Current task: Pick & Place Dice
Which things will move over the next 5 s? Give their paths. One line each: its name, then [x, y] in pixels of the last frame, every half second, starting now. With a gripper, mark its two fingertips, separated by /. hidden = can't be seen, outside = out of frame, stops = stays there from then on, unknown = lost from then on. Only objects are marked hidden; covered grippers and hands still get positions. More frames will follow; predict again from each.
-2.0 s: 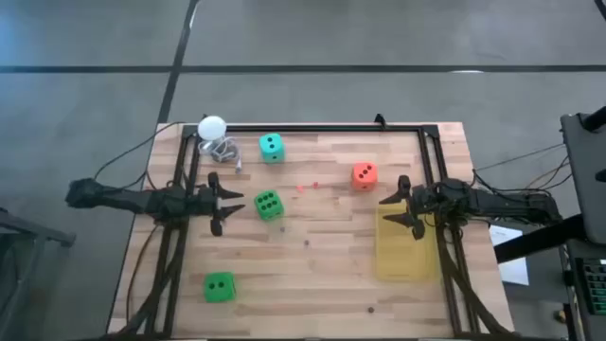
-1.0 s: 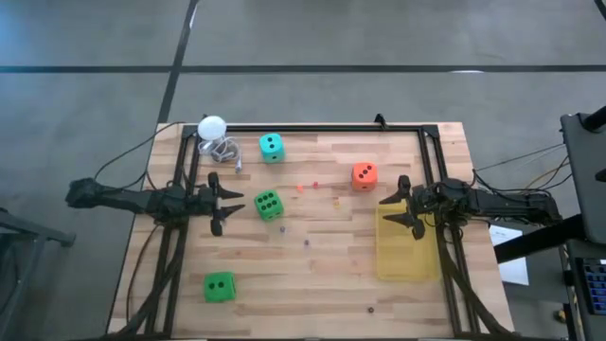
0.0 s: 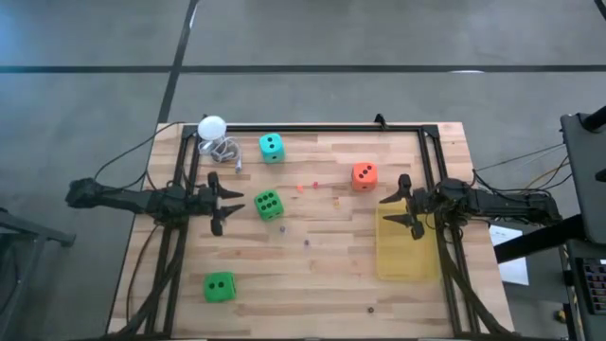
robot's right gripper: [382, 217]/[379, 204] [383, 217]/[379, 204] [382, 210]/[379, 196] [362, 201]/[362, 188] [344, 205]/[345, 192] [333, 208]/[334, 195] [338, 211]/[337, 198] [339, 209]/[338, 197] [337, 211]/[336, 200] stops

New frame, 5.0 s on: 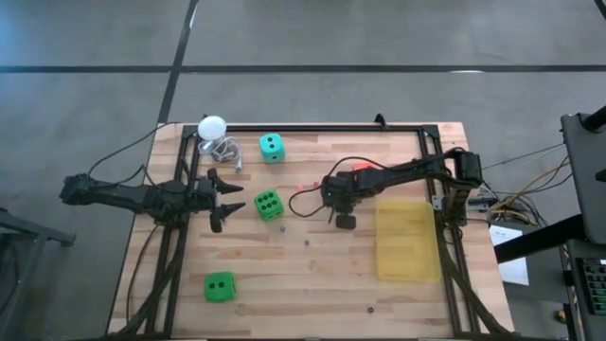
robot's right gripper: [337, 206]/[338, 204] [334, 204]/[334, 202] [367, 208]/[367, 206] [391, 221]/[392, 219] [392, 224]/[394, 221] [385, 227]/[390, 220] [387, 230]/[392, 221] [387, 230]/[392, 221] [372, 208]/[375, 195] [367, 199]/[370, 187] [369, 191]/[371, 179]

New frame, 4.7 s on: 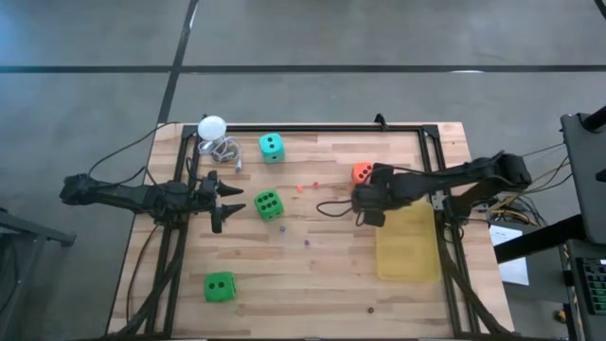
large orange die: [365, 176] [365, 176] [365, 176] [365, 176] [365, 175] [366, 173] [366, 173] [365, 174] [364, 186] [362, 198] [384, 216]
robot's right gripper: [369, 198]/[371, 186] [368, 191]/[370, 179] [362, 191]/[364, 176] [365, 186]/[369, 169] [365, 184]/[368, 169] [366, 183]/[368, 172] [366, 181]/[367, 176] [361, 182]/[362, 178] [354, 185]/[355, 181] [362, 192]/[363, 188] [396, 211]/[397, 208]

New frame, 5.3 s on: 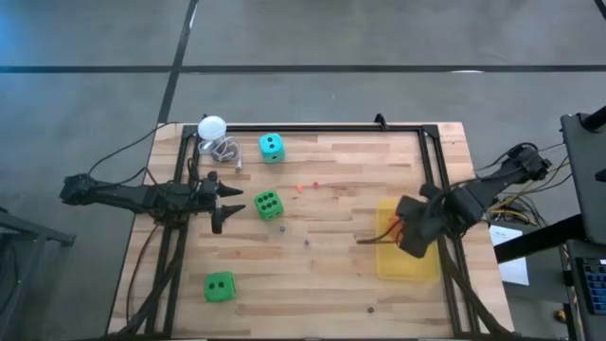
large orange die: [401, 228] [410, 223] [419, 217] stops
robot's left gripper: [243, 192]/[245, 206] [243, 192]/[246, 206] [243, 192]/[246, 206] [243, 192]/[246, 206] [243, 192]/[246, 206] [243, 192]/[246, 206] [243, 192]/[246, 206] [244, 190]/[245, 204] [243, 201]/[244, 215] [229, 205]/[231, 218] [220, 210]/[224, 222]
robot's right gripper: [407, 224]/[408, 221] [419, 228]/[420, 226] [418, 223]/[419, 220] [417, 220]/[418, 217] [418, 220]/[418, 217] [416, 226]/[419, 216] [411, 237]/[416, 225] [378, 251]/[380, 238] [371, 235]/[374, 224] stops

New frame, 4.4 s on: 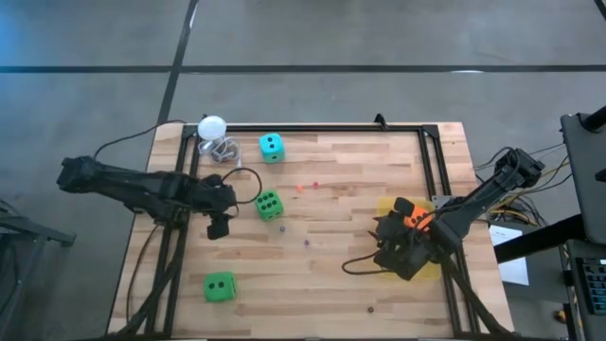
robot's left gripper: [230, 204]/[233, 217] [223, 210]/[228, 222] [217, 208]/[222, 221] [219, 210]/[222, 224] [222, 211]/[225, 224] [220, 211]/[224, 224] [224, 213]/[227, 222] [225, 216]/[227, 222] [225, 221]/[226, 224] [231, 228]/[232, 230] [257, 232]/[257, 235]

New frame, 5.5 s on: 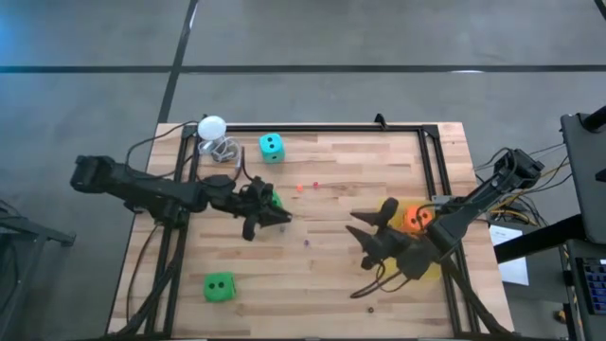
small clear die: [291, 217] [294, 214] [293, 218] [293, 218] [292, 218] [292, 219] [292, 220] [292, 221] [298, 224] [309, 224] hidden
robot's left gripper: [292, 217]/[292, 219] [294, 214]/[294, 216] [293, 218]/[292, 220] [293, 218]/[292, 220] [293, 218]/[292, 220] [293, 219]/[292, 221] [293, 219]/[292, 221] [293, 217]/[291, 221] [293, 217]/[290, 221] [283, 220]/[281, 225] [281, 224]/[280, 229]
robot's right gripper: [346, 225]/[349, 214] [320, 231]/[323, 218] [293, 225]/[298, 209] [291, 229]/[294, 214] [287, 227]/[290, 212] [288, 223]/[289, 216] [289, 221]/[289, 219] [289, 221]/[289, 219] [293, 227]/[293, 224] [332, 225]/[333, 223] [395, 240]/[396, 238]

